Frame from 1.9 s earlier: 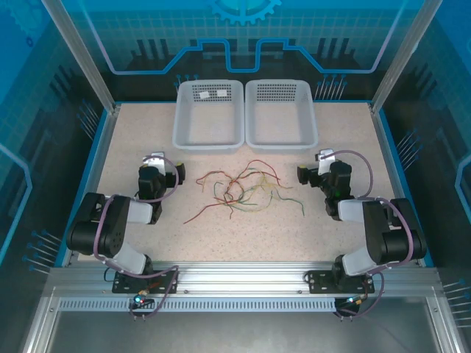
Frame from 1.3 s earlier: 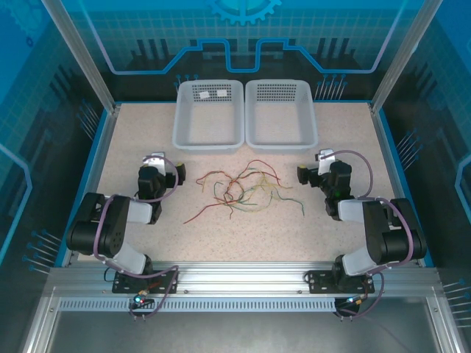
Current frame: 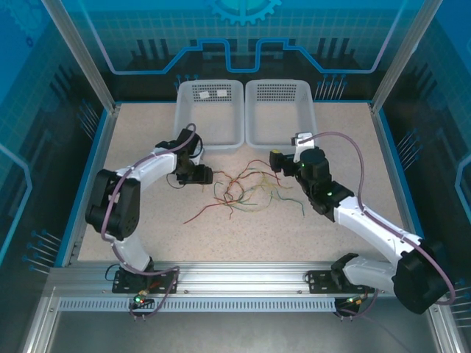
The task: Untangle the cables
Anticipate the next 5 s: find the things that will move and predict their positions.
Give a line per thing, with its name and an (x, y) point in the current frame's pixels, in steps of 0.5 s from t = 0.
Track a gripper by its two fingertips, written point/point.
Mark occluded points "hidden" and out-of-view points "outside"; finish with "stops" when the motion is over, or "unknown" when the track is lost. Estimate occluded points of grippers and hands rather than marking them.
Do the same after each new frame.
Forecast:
red cable: (224, 186) (227, 188) (222, 180) (223, 163) (229, 171) (233, 174) (233, 172) (232, 175) (230, 172) (232, 163) (233, 153)
yellow-green cable: (224, 187) (227, 188) (224, 182) (224, 167) (229, 174) (233, 178) (234, 176) (233, 177) (233, 174) (246, 165) (260, 155)
robot's left gripper: (194, 182)/(208, 182) (202, 184)/(203, 184) (198, 170)/(198, 170) (198, 157)/(199, 157) (213, 160)/(213, 161) (222, 161)/(222, 161) (222, 157)/(222, 158) (222, 159)/(223, 160) (220, 159)/(221, 160) (211, 152)/(212, 153) (209, 152)/(209, 153)
robot's right gripper: (276, 151)/(301, 147) (280, 152)/(307, 150) (279, 154)/(305, 152) (274, 152)/(300, 149) (281, 127)/(299, 126) (241, 152)/(250, 156) (240, 149)/(247, 157) (231, 157)/(234, 161) (237, 155)/(237, 155) (284, 137)/(284, 137) (308, 138)/(308, 138)

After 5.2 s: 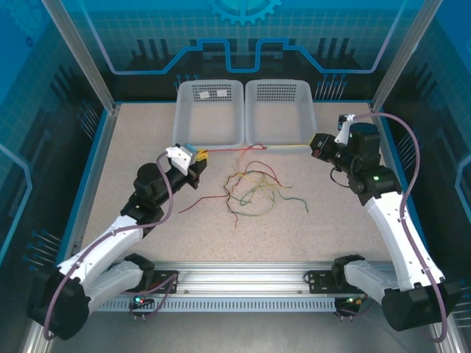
red cable: (234, 149) (214, 146) (193, 143) (188, 137) (244, 118) (280, 114) (284, 131) stops
yellow-green cable: (265, 151) (302, 151) (340, 152) (369, 152) (365, 153) (360, 155) (355, 159) (333, 144) (282, 129) (242, 113) (219, 99)
robot's left gripper: (204, 151)/(205, 151) (171, 146)/(171, 146) (153, 143)/(154, 143) (146, 143)/(146, 143) (206, 114)/(207, 114) (255, 98)/(255, 98) (256, 107)/(270, 111) (241, 115)/(256, 120) (206, 158)/(221, 162) (185, 166)/(202, 168) (184, 169)/(201, 170)
robot's right gripper: (315, 138)/(316, 139) (347, 139)/(348, 139) (371, 142)/(371, 142) (392, 141)/(392, 141) (389, 143)/(389, 143) (389, 143)/(389, 143) (386, 145)/(386, 145) (361, 129)/(361, 129) (300, 108)/(300, 108) (258, 81)/(258, 81) (230, 67)/(230, 67)

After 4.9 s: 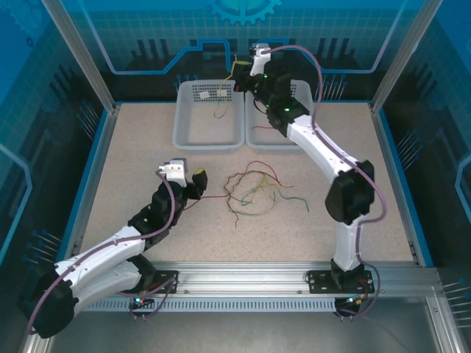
yellow-green cable: (222, 96) (204, 108) (200, 115) (198, 120) stops
red cable: (228, 188) (228, 188) (228, 188) (228, 188) (228, 188) (228, 188) (228, 188) (228, 188) (230, 186) (233, 176) (236, 167)
yellow-green cable: (260, 188) (260, 188) (260, 188) (260, 188) (260, 188) (260, 188) (260, 188) (260, 188) (259, 185) (253, 176) (247, 168)
yellow-green cable: (272, 195) (272, 195) (272, 195) (272, 195) (272, 195) (272, 195) (272, 195) (272, 195) (271, 192) (267, 184) (262, 176)
robot's left gripper: (183, 169)/(201, 169) (183, 169)/(202, 171) (183, 169)/(202, 171) (182, 168)/(201, 170) (184, 162)/(205, 165) (214, 170)/(232, 176) (223, 176)/(235, 179) (225, 183)/(231, 184) (227, 182)/(228, 182) (229, 170)/(229, 170) (226, 166)/(227, 166)
robot's right gripper: (235, 65)/(235, 65) (221, 82)/(221, 82) (215, 106)/(215, 106) (212, 117)/(227, 113) (224, 90)/(246, 83) (257, 168)/(278, 159) (274, 159)/(296, 159) (276, 155)/(298, 155) (280, 154)/(303, 155) (279, 155)/(302, 155) (267, 158)/(288, 156)

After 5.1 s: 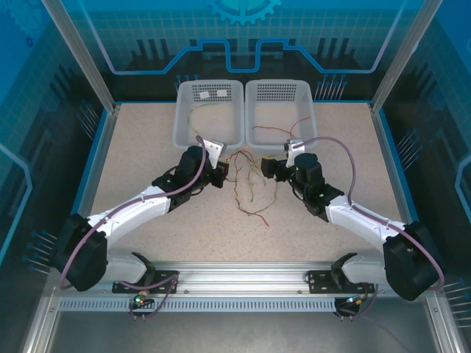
red cable: (237, 165) (236, 160) (235, 152) (233, 145) (241, 142) (249, 146) (251, 149) (247, 157) (241, 169) (254, 161) (255, 160)
yellow-green cable: (246, 166) (243, 161) (241, 153) (237, 145) (245, 140) (252, 145) (254, 147) (248, 157) (238, 174) (247, 166) (251, 167)
red cable: (244, 187) (244, 186) (244, 185) (235, 184) stops
yellow-green cable: (255, 192) (254, 192) (255, 193) (245, 189) stops
robot's left gripper: (226, 165)/(227, 165) (227, 161)/(228, 161) (225, 156)/(226, 156) (225, 149)/(225, 149) (231, 147)/(231, 147) (239, 149)/(239, 150) (240, 150)/(240, 150) (240, 150)/(240, 150) (219, 141)/(232, 150) (224, 149)/(236, 161) (238, 159)/(241, 163)
robot's right gripper: (266, 158)/(287, 155) (258, 161)/(278, 155) (266, 152)/(287, 145) (272, 150)/(294, 143) (281, 150)/(301, 141) (255, 172)/(262, 157) (238, 177)/(244, 160) (238, 167)/(238, 167) (249, 158)/(249, 158) (258, 149)/(258, 149) (259, 149)/(260, 148)

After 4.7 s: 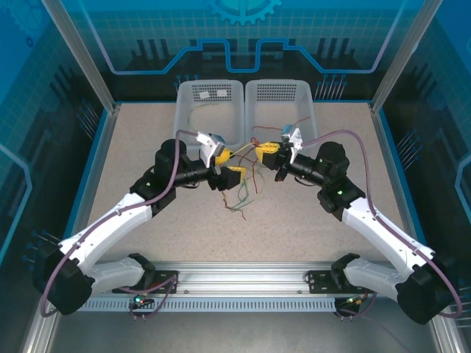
red cable: (255, 160) (255, 161) (255, 162) (253, 163) (254, 159) (263, 153) (283, 150) (300, 150) (314, 152) (323, 154) (326, 154)
yellow-green cable: (249, 165) (252, 168) (253, 169) (248, 169) (248, 165) (250, 156) (249, 146) (245, 141) (227, 138) (188, 138) (170, 129)
robot's left gripper: (234, 155)/(245, 170) (240, 160)/(240, 160) (238, 157)/(240, 160) (236, 155)/(244, 164) (240, 159)/(240, 159) (229, 155)/(230, 156) (214, 151)/(215, 151) (190, 147)/(191, 148) (161, 146)/(161, 146) (153, 146)/(154, 146) (153, 135)/(154, 135)
robot's right gripper: (258, 149)/(258, 148) (259, 148)/(260, 148) (258, 149)/(258, 149) (257, 150)/(257, 150) (259, 148)/(259, 148) (272, 142)/(272, 141) (297, 139)/(297, 139) (323, 137)/(323, 137) (336, 140)/(336, 140) (344, 141)/(344, 141) (344, 141)/(344, 141)

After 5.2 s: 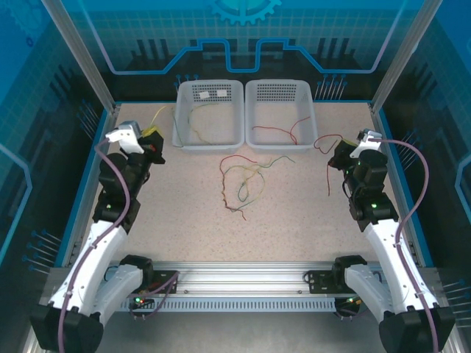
red cable: (327, 153) (327, 154) (327, 154) (328, 154) (329, 154) (329, 154) (329, 154) (329, 154) (313, 146) (294, 130) (283, 108)
yellow-green cable: (169, 123) (188, 99) (209, 94) (215, 106) (217, 117) (216, 115) (219, 114) (222, 96) (220, 99) stops
robot's left gripper: (156, 128)/(156, 127) (166, 108)/(167, 108) (188, 95)/(188, 95) (212, 122)/(212, 122) (208, 133)/(208, 132) (206, 128)/(207, 127) (205, 125)/(212, 124) (199, 110)/(208, 109) (195, 119)/(204, 119) (194, 133)/(207, 134) (192, 150)/(206, 151)
robot's right gripper: (343, 141)/(343, 141) (343, 142)/(343, 142) (343, 142)/(343, 142) (344, 142)/(344, 142) (345, 142)/(345, 142) (346, 142)/(346, 142) (345, 143)/(345, 143) (345, 143)/(345, 143) (336, 141)/(336, 141) (304, 113)/(305, 113) (289, 91)/(289, 91)

